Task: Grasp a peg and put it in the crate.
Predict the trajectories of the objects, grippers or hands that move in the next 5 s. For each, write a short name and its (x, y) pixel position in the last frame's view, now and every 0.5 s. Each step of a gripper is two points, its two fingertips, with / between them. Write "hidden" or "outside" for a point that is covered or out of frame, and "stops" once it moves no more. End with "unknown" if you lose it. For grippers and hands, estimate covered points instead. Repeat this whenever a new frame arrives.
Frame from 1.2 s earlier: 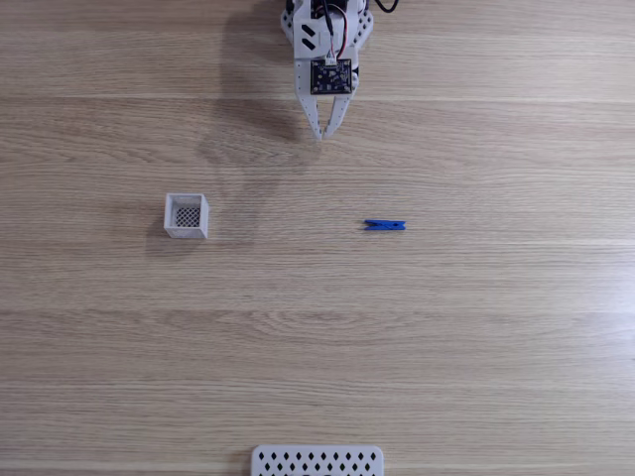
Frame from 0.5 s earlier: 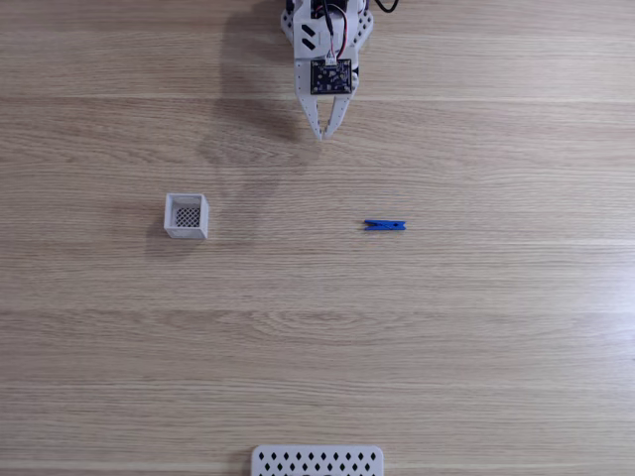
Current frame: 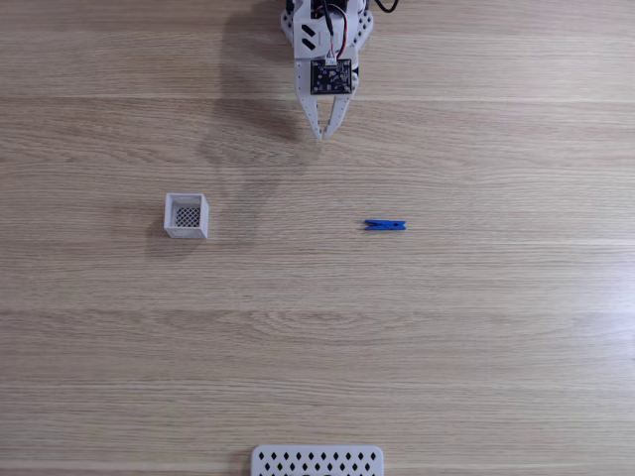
gripper: (322, 138)/(322, 138) (322, 138)/(322, 138) (322, 138)/(322, 138) (322, 138)/(322, 138) (325, 134)/(325, 134) (325, 153)/(325, 153) (371, 133)/(371, 133) (384, 159)/(384, 159) (391, 204)/(391, 204) (376, 242)/(380, 198) (392, 239)/(395, 210)

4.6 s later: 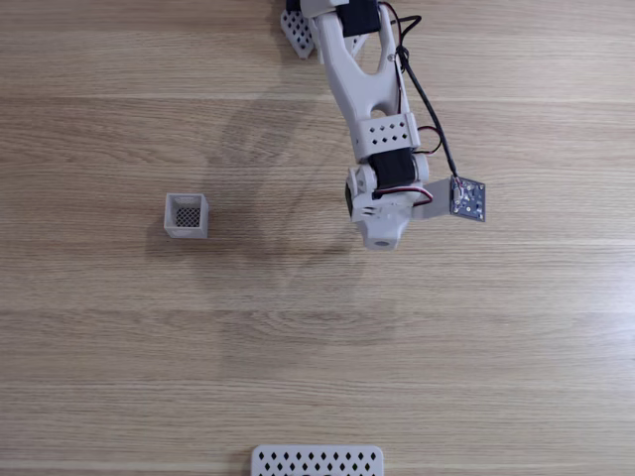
blue clothes peg: hidden hidden (384, 225) (367, 260) (310, 292) (240, 295) (215, 277) (169, 247) (150, 208) (167, 191) (178, 197)
gripper: (376, 243)/(380, 202) (391, 236)/(394, 208) (389, 250)/(392, 225) (379, 237)/(381, 233) (305, 316)/(309, 315) (244, 304)/(251, 305) (222, 285)/(229, 286) (145, 249)/(150, 252) (134, 207)/(139, 211) (166, 191)/(171, 195) (171, 202)/(176, 205)

